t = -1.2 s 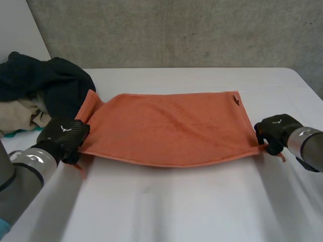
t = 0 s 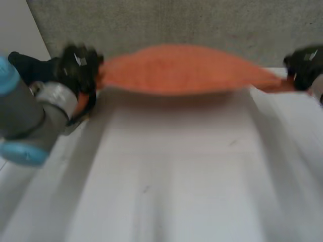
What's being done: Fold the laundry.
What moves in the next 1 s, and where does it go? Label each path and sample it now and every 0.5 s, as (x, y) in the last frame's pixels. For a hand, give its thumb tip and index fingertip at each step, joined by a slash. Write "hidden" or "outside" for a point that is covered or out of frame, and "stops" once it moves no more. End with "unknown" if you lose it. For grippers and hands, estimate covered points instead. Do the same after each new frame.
orange towel: (178, 73) (185, 106) (190, 144)
left hand: (99, 73)/(95, 80) (96, 117)/(92, 124) (85, 169)/(79, 176)
right hand: (291, 78)/(296, 85) (288, 117)/(294, 123) (305, 163)/(310, 170)

